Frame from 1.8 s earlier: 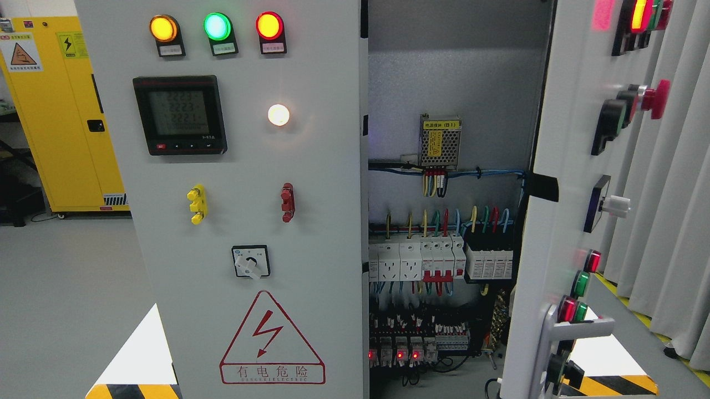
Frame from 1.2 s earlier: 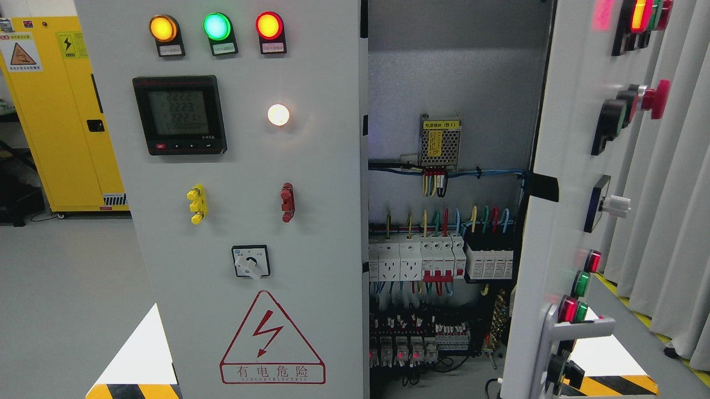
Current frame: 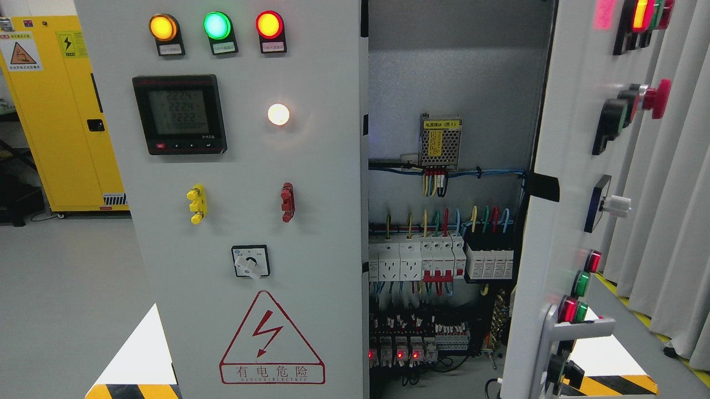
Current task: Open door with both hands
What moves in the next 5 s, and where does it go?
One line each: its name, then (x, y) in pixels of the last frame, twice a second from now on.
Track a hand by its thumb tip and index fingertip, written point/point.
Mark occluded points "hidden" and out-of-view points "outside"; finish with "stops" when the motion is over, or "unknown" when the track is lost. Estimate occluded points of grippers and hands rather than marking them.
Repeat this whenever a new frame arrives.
grey cabinet door with handle and buttons: (572, 191) (572, 191) (572, 191) (572, 191) (572, 191) (572, 191) (572, 191) (572, 191) (601, 193) (634, 199) (654, 204)
left robot hand: outside outside (258, 330)/(337, 318) (273, 237)/(369, 237) (331, 215)/(427, 232) (377, 200)/(468, 226) (417, 182)/(504, 214) (458, 164)/(539, 203) (489, 160)/(576, 204) (546, 172)/(636, 215) (601, 183)/(690, 225)

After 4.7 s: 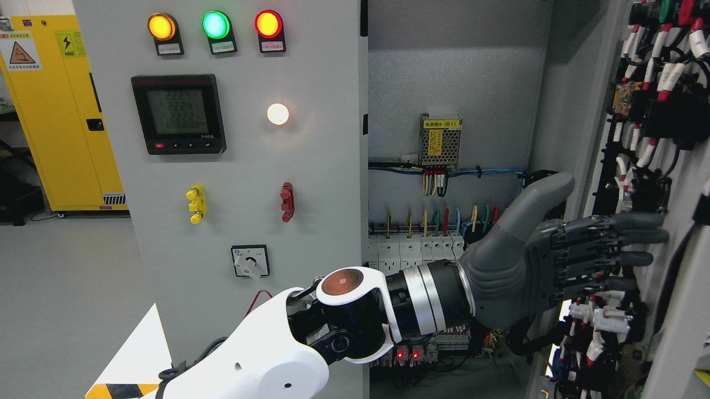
grey cabinet door with handle and buttons: (648, 202) (659, 206) (667, 209) (671, 212) stops
left robot hand: (571, 178)/(662, 219) (621, 186)/(709, 228) (695, 184)/(709, 233) (709, 183)/(709, 237) (709, 183)/(709, 240) (688, 185)/(705, 238) (560, 217)/(643, 252) (405, 351)/(460, 376) outside outside outside

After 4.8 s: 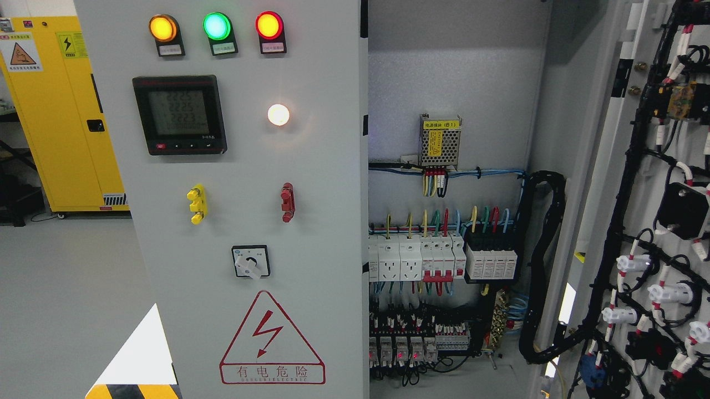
right robot hand: outside outside outside outside outside outside (457, 379)/(413, 320) (453, 326)/(413, 274) (448, 269)/(412, 223) (443, 243)/(406, 202) (437, 229)/(402, 197)

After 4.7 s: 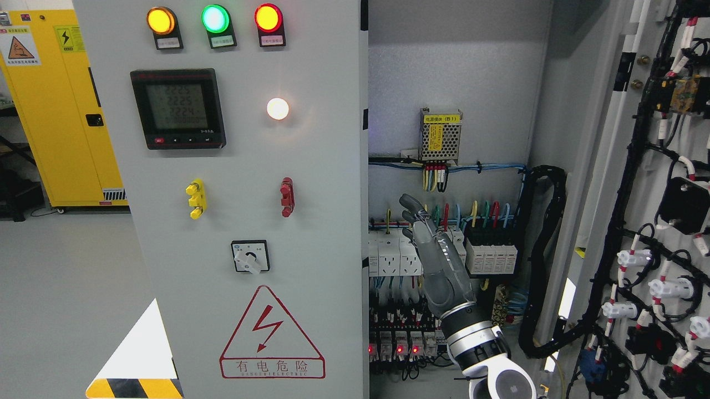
right robot hand: (440, 235)/(403, 197) (434, 224)/(402, 196) (427, 214)/(401, 195) (420, 209)/(393, 194) (413, 206)/(384, 193) (406, 203)/(375, 192) (402, 202)/(369, 192) (398, 201)/(362, 192) (395, 201)/(357, 192) stops

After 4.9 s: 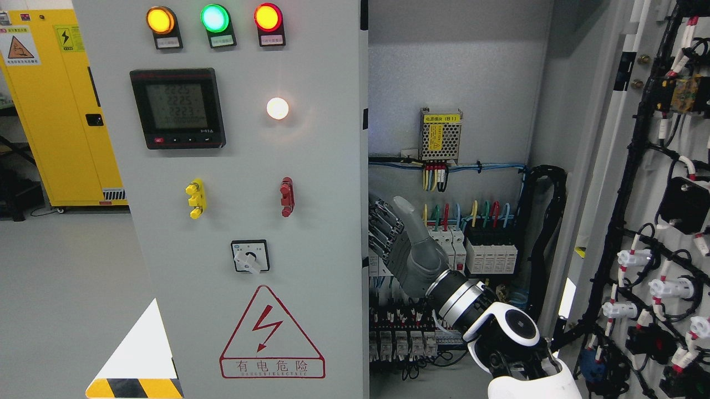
grey cabinet door with meter and warning sign: (243, 183) (222, 184) (201, 185) (160, 188) (88, 201) (74, 206) (74, 206) (74, 206) (74, 206) (74, 206) (69, 208)
right robot hand: (396, 198)/(355, 191) (395, 198)/(352, 191) (394, 198)/(349, 191) (395, 201)/(348, 192) (395, 212)/(346, 201) (369, 245)/(318, 231) (326, 308)/(268, 293) (267, 386)/(209, 370) outside outside outside

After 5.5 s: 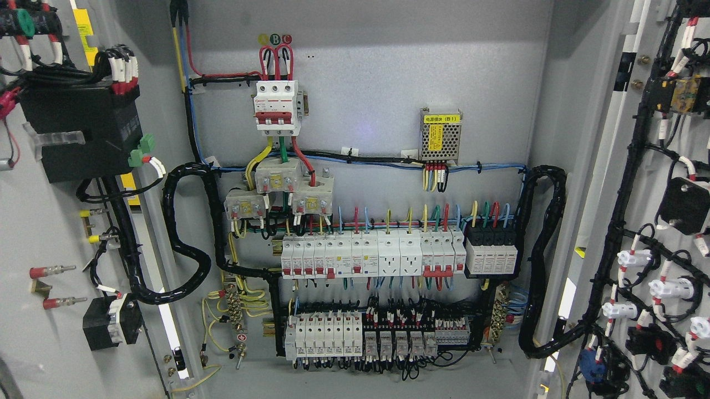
right robot hand: outside outside (288, 398)/(230, 386) (346, 398)/(291, 389) outside outside outside outside outside outside outside

